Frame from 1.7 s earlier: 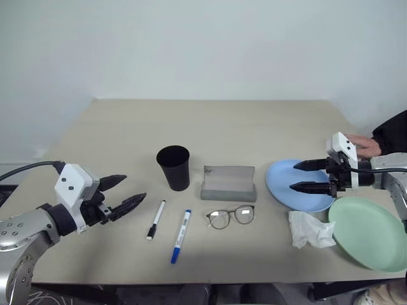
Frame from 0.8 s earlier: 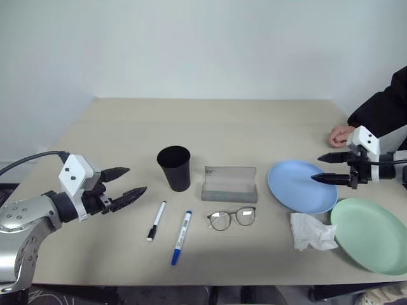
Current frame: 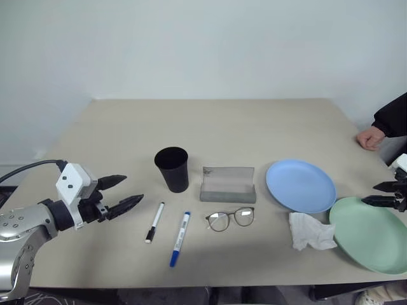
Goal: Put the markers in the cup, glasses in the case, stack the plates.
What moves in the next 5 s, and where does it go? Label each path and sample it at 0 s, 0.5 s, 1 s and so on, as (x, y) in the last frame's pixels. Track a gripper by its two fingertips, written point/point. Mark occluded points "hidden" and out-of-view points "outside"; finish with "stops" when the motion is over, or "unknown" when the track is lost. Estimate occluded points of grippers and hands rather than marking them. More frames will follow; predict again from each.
green plate: (371, 236) (368, 233) (364, 230) (364, 222) (354, 196) (323, 173) (295, 172) (293, 176) stops
blue plate: (301, 186) (298, 184) (296, 181) stops
crumpled white tissue: (311, 231) (308, 229) (304, 228) stops
right gripper: (373, 187)/(361, 200) (373, 192)/(365, 201) (373, 198)/(369, 202) (378, 191)/(376, 193) (375, 164)/(374, 167) (347, 145)/(346, 148) (319, 150)/(317, 152) (311, 144)/(308, 150) (304, 162)/(303, 173) (301, 201)/(306, 216) (302, 209)/(306, 223)

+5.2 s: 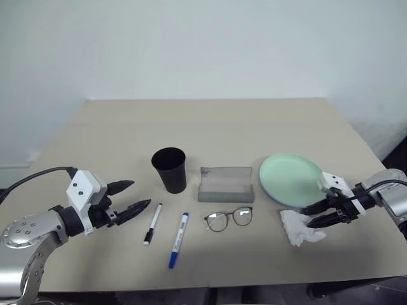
crumpled white tissue: (301, 227) (302, 229) (289, 214) (275, 174) (286, 173) (290, 172) stops
eyeglasses: (230, 219) (229, 218) (228, 218) (230, 219) (228, 220) (228, 219) (228, 219) (230, 217) (230, 217) (230, 217) (231, 202)
left gripper: (134, 182)/(151, 200) (134, 181)/(151, 200) (135, 180)/(152, 199) (136, 178)/(152, 197) (146, 178)/(161, 198) (189, 174)/(197, 199) (218, 189)/(221, 212) (230, 197)/(233, 221) (232, 201)/(234, 223) (233, 205)/(233, 222) (233, 196)/(233, 206)
right gripper: (302, 212)/(307, 226) (306, 221)/(306, 226) (299, 207)/(297, 210) (285, 170)/(283, 173) (294, 165)/(292, 168) (298, 151)/(297, 156) (292, 156)/(292, 162) (289, 159)/(290, 165) (288, 159)/(288, 166) stops

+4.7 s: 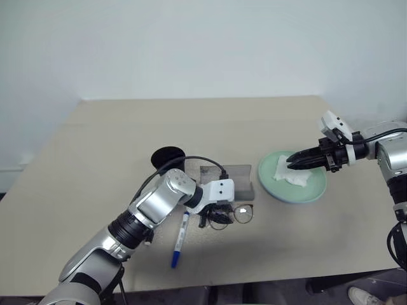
eyeglasses: (230, 217) (231, 192) (230, 173) (223, 179) (224, 183) (222, 193) (222, 203) (221, 207) (222, 207) (222, 207) hidden
gray glasses case: (226, 183) (226, 183) (226, 182) (226, 182) (226, 182) (225, 190) (224, 200) (224, 204) (224, 204) (225, 205) (225, 209)
black cup: (169, 168) (169, 168) (168, 168) (160, 167) (146, 166) (143, 169) (141, 172) (136, 178) (129, 187) (122, 196) (116, 207)
left gripper: (233, 210)/(233, 222) (233, 187)/(233, 195) (232, 170)/(233, 175) (225, 176)/(226, 180) (226, 181)/(226, 186) (224, 190)/(225, 194) (223, 200)/(224, 204) (222, 199)/(222, 203) (217, 187)/(218, 191) (213, 176)/(214, 180) (212, 195)/(213, 200)
right gripper: (286, 160)/(287, 166) (285, 161)/(286, 167) (284, 161)/(285, 167) (284, 161)/(284, 167) (284, 161)/(284, 167) (283, 161)/(283, 167) (282, 161)/(282, 167) (281, 161)/(281, 167) stops

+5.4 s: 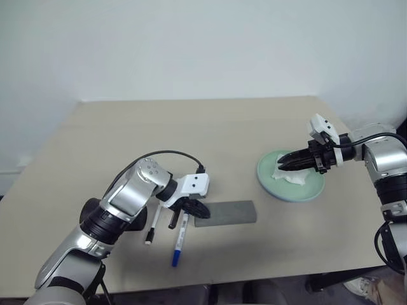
green plate: (291, 175) (290, 175) (287, 173) (286, 173) (285, 173) (284, 172) (283, 172) (283, 172) (282, 172) (282, 172) (280, 169)
blue plate: (291, 177) (290, 177) (287, 175) (286, 175) (285, 175) (284, 174) (283, 174) (282, 174) (282, 173) (281, 173) (279, 171)
crumpled white tissue: (291, 170) (289, 170) (286, 168) (285, 168) (284, 168) (283, 167) (282, 167) (281, 167) (281, 166) stops
black cup: (113, 215) (114, 209) (116, 200) (123, 188) (115, 199) (113, 197) (117, 191) (119, 188) (119, 189) (116, 192) (118, 180)
left gripper: (209, 213)/(210, 217) (169, 168)/(173, 178) (107, 145)/(116, 157) (86, 182)/(90, 184) (109, 192)/(113, 191) (110, 189)/(114, 188) (105, 168)/(112, 170) (106, 150)/(116, 156) (103, 161)/(117, 168) (107, 175)/(118, 180) (116, 167)/(121, 168)
right gripper: (277, 162)/(278, 168) (275, 162)/(276, 168) (273, 162)/(273, 168) (273, 163)/(273, 168) (273, 163)/(274, 168) (272, 163)/(273, 168) stops

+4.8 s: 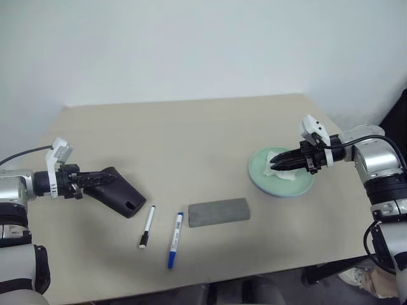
green plate: (281, 172) (278, 166) (272, 160) (254, 153) (250, 153) (250, 153) (249, 153) (253, 154) stops
blue plate: (280, 173) (277, 168) (271, 162) (253, 155) (249, 155) (249, 155) (248, 155) (252, 156) stops
crumpled white tissue: (280, 166) (277, 161) (271, 155) (253, 148) (250, 148) (250, 148) (249, 148) (253, 149) stops
gray glasses case: (219, 212) (218, 205) (215, 199) (204, 198) (200, 201) (200, 201) (200, 201) (203, 199) stops
black cup: (116, 191) (120, 164) (130, 141) (150, 153) (150, 166) (150, 166) (148, 166) (155, 165) stops
black-capped marker: (148, 227) (149, 219) (149, 214) (137, 223) (132, 228) (132, 228) (131, 227) (136, 223) (138, 223) (139, 222) (144, 219)
blue-capped marker: (176, 241) (177, 232) (176, 225) (168, 229) (163, 234) (163, 234) (163, 234) (167, 230) stops
left gripper: (114, 177)/(118, 177) (119, 153)/(124, 155) (132, 135)/(137, 138) (156, 153)/(160, 158) (158, 166)/(161, 171) (155, 139)/(159, 156) (142, 104)/(152, 132) (116, 167)/(139, 178) (119, 204)/(143, 207) (134, 211)/(152, 214) (147, 208)/(156, 211)
right gripper: (270, 161)/(270, 167) (269, 160)/(269, 166) (268, 160)/(269, 166) (268, 163)/(269, 169) (269, 165)/(270, 172) (268, 164)/(269, 170) (267, 163)/(268, 169) (265, 167)/(266, 173) (264, 169)/(265, 175) stops

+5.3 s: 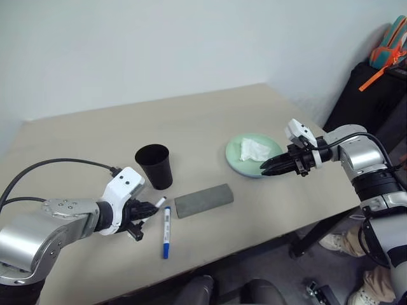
black-capped marker: (148, 217) (164, 141) (162, 122) (164, 135) hidden hidden hidden hidden hidden hidden hidden
blue-capped marker: (167, 233) (170, 231) (169, 231) (170, 231) (170, 231) (169, 231) (169, 231) (168, 229) (157, 222) (146, 215) (182, 157)
left gripper: (155, 206)/(158, 210) (166, 129)/(170, 132) (163, 110)/(168, 113) (161, 121)/(173, 126) (156, 127)/(179, 140) (156, 182)/(175, 194) (158, 216)/(175, 223) (161, 219)/(176, 224) (157, 210)/(167, 214) (153, 201)/(158, 205) (186, 146)/(190, 149)

